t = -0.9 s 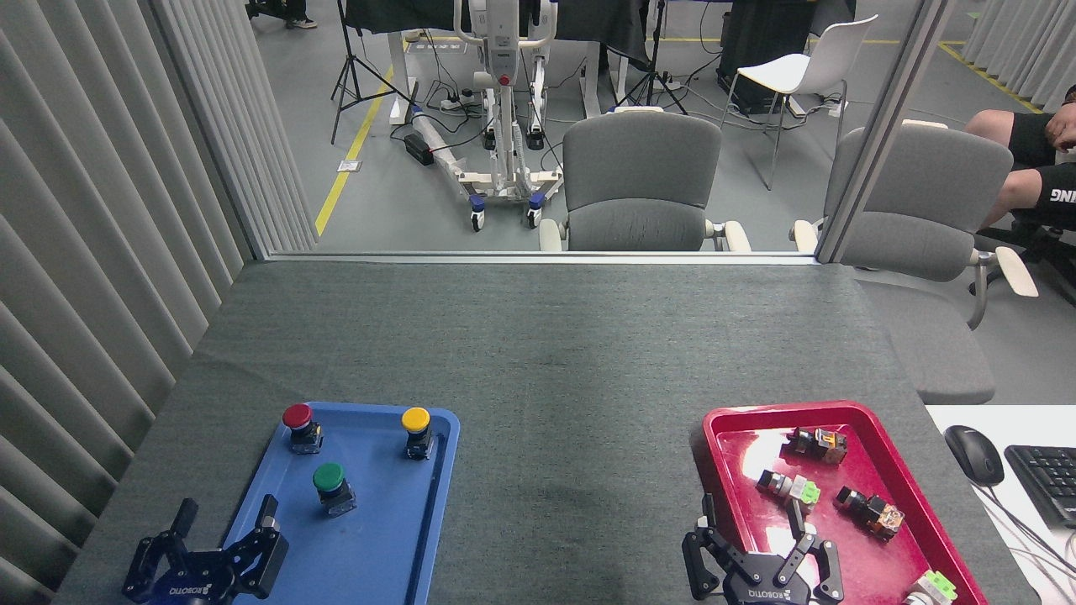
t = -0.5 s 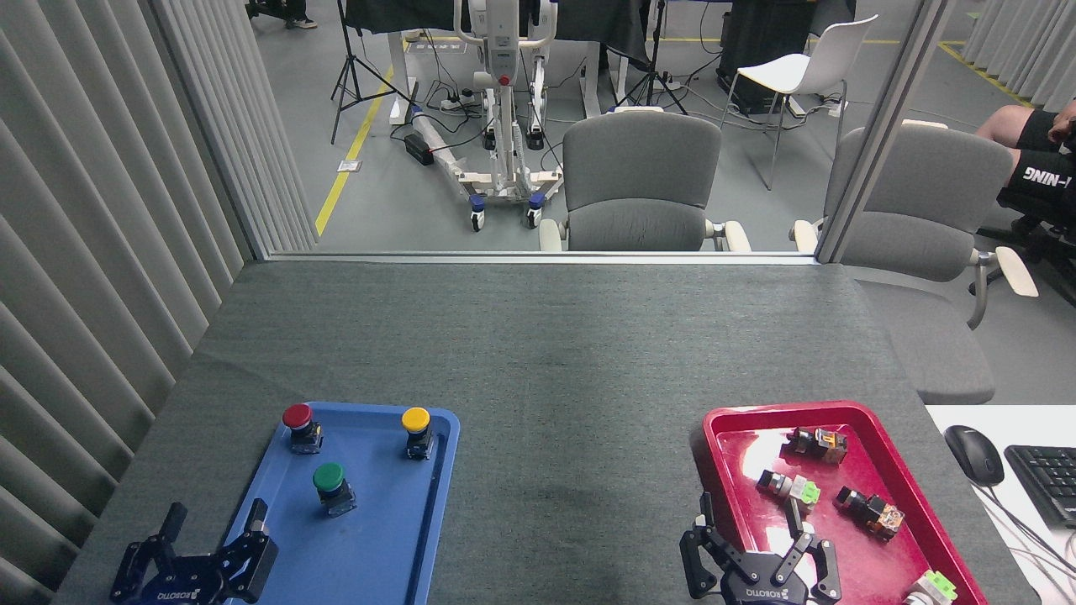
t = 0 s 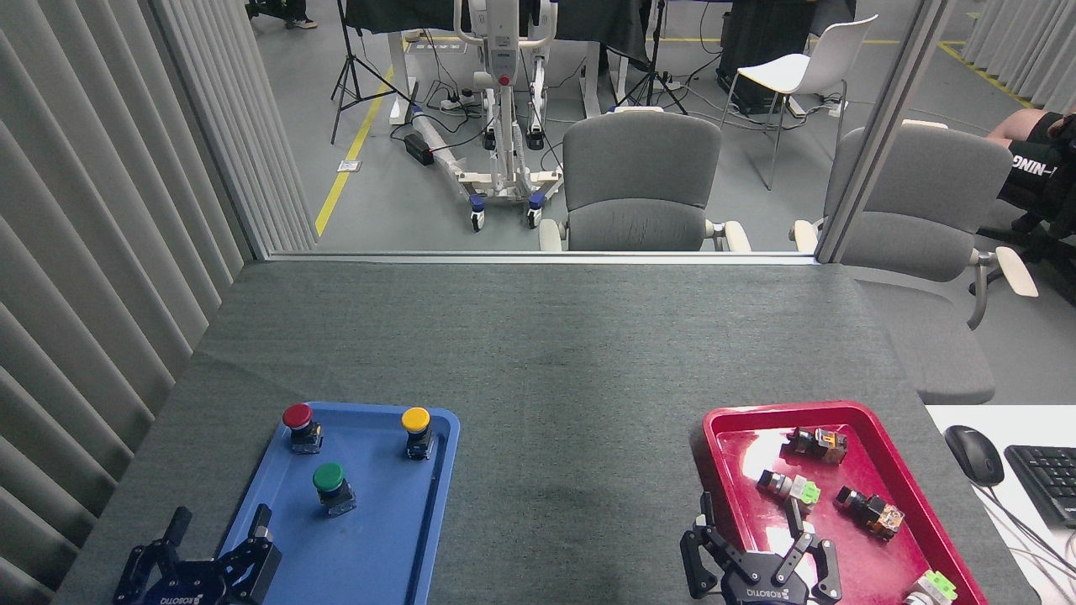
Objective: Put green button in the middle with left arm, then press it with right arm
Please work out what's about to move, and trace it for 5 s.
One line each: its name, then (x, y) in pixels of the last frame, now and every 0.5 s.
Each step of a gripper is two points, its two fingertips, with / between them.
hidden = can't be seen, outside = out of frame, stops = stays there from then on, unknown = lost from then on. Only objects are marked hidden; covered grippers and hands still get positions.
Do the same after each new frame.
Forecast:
green push button: (335, 489) (335, 489) (335, 489) (335, 489) (335, 489) (335, 489) (335, 489) (354, 487) (454, 475) (552, 484) (605, 517)
robot's left gripper: (185, 502)/(259, 499) (189, 500)/(263, 499) (187, 500)/(261, 498) (195, 503)/(268, 502) (251, 506)/(317, 508) (267, 496)/(331, 499) (300, 481)/(360, 488) (327, 472)/(340, 473) (395, 454)/(395, 454) (600, 470)/(601, 470) (580, 481)/(632, 523)

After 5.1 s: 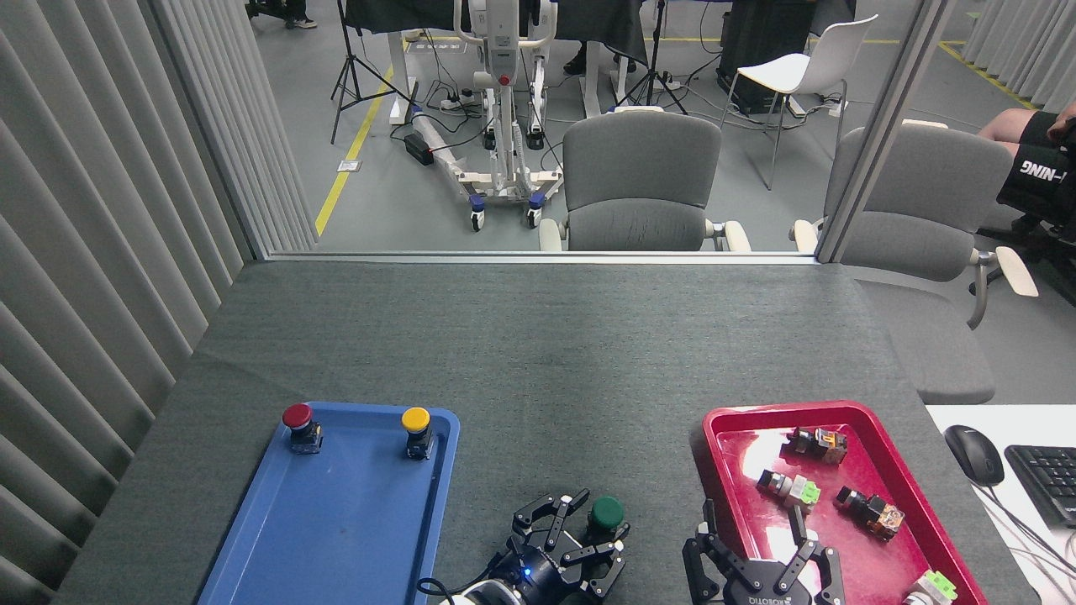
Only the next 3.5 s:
robot's left gripper: (581, 483)/(633, 525) (507, 451)/(563, 486) (281, 470)/(349, 480) (238, 483)/(309, 489) (222, 477)/(293, 479) (227, 482)/(298, 485) stops
robot's right gripper: (789, 505)/(710, 501) (766, 495)/(698, 493) (698, 474)/(667, 475) (627, 477)/(612, 480) (611, 488)/(596, 492) (625, 503)/(589, 512) (658, 485)/(587, 496) (749, 506)/(672, 506)

